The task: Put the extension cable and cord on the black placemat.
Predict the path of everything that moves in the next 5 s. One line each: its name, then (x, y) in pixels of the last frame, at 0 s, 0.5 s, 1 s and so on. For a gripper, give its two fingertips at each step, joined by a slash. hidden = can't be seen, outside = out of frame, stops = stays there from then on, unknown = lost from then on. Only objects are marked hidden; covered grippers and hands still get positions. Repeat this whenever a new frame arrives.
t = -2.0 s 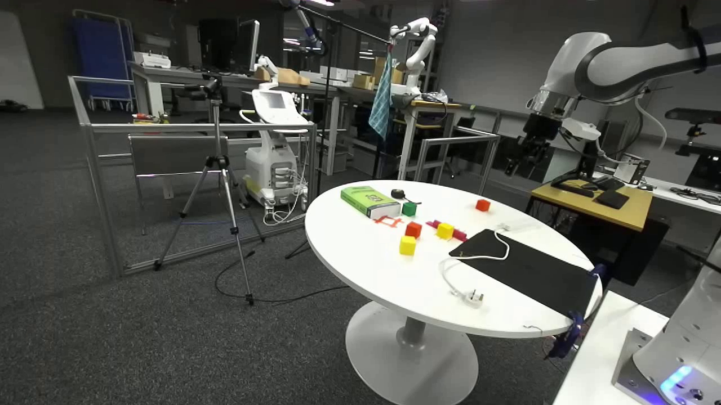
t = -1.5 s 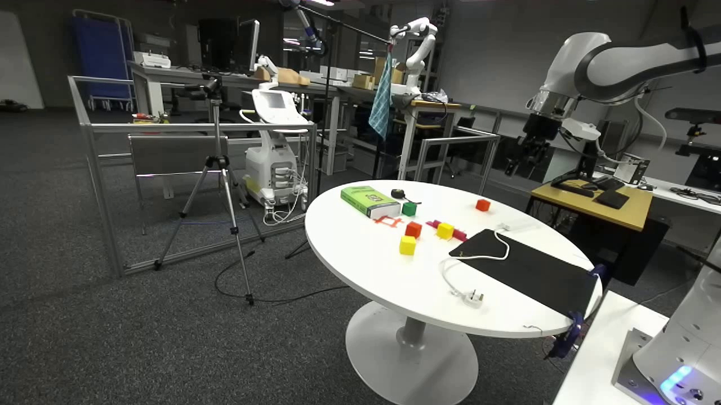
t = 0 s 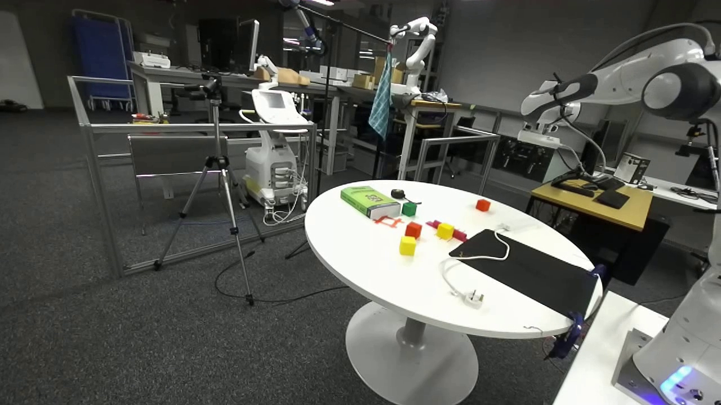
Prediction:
gripper: (528, 171)/(506, 166) (547, 188)/(525, 183) (544, 200)/(526, 192) (539, 200)/(521, 191) (518, 201)/(504, 189) (525, 203)/(511, 192) (532, 209)/(516, 201) (534, 220)/(518, 212) (526, 224)/(510, 215) (520, 225)/(508, 218) (518, 224)/(509, 219)

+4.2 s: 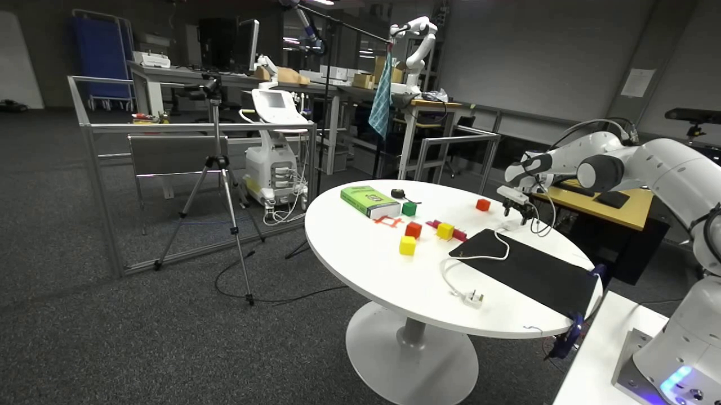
white extension cable with plug: (489, 258) (489, 252) (489, 247) (490, 243) (493, 242) (498, 245) (501, 250) (502, 253) (501, 257) (496, 264) (487, 273)
gripper: (523, 224)/(508, 216) (518, 225)/(509, 220) (517, 220)/(509, 215) (523, 194)/(514, 188) (536, 189)/(525, 184) (543, 192)/(531, 188) (558, 200)/(544, 197) (563, 206)/(548, 202) (558, 213)/(544, 209) (545, 224)/(531, 219) (539, 240)/(524, 235)

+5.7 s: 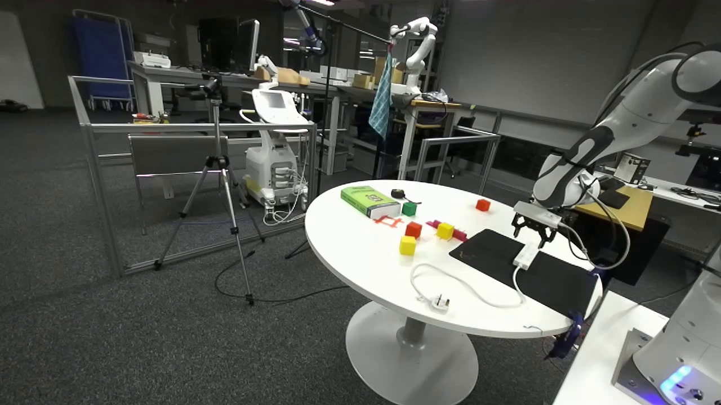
gripper: (538, 247)/(517, 237) (546, 245)/(521, 235) (564, 252)/(537, 248) (553, 241)/(530, 242) (551, 235)/(531, 238) (544, 236)/(526, 241) (509, 241)/(499, 252) (504, 255)/(503, 271) (503, 258)/(504, 274) (486, 257)/(497, 275) (462, 260)/(461, 276)

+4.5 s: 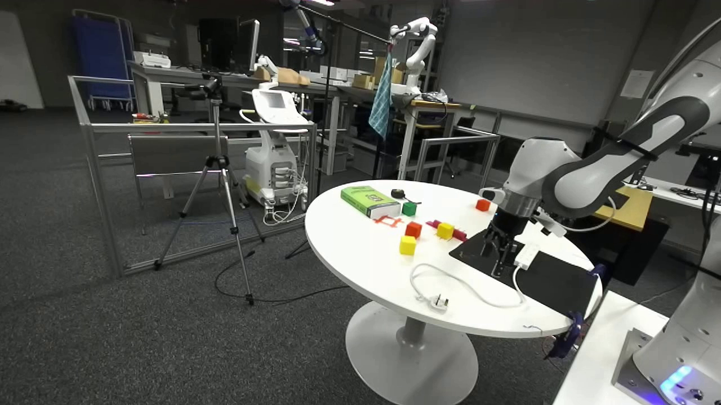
white extension cable with plug: (483, 279) (483, 279) (483, 279) (483, 279) (483, 279) (483, 279) (481, 278) (480, 274) (485, 269) (494, 260) (497, 247)
gripper: (484, 257)/(495, 275) (461, 261)/(460, 277) (448, 269)/(445, 286) (440, 276)/(436, 293) (442, 287)/(440, 306) (441, 298)/(440, 311) (439, 298)/(438, 307) (434, 281)/(432, 289) (443, 266)/(440, 273) (461, 231)/(456, 234) (483, 196)/(477, 195)

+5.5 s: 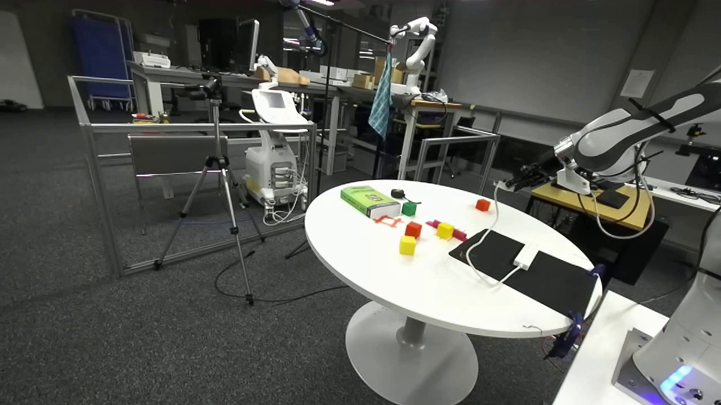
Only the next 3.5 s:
white extension cable with plug: (504, 240) (507, 246) (510, 253) (503, 253) (496, 253) stops
gripper: (513, 189)/(506, 187) (535, 191)/(528, 191) (554, 189)/(547, 191) (557, 189)/(550, 192) (549, 186)/(541, 188) (542, 176)/(528, 174) (557, 183)/(544, 178) (564, 180)/(551, 178)

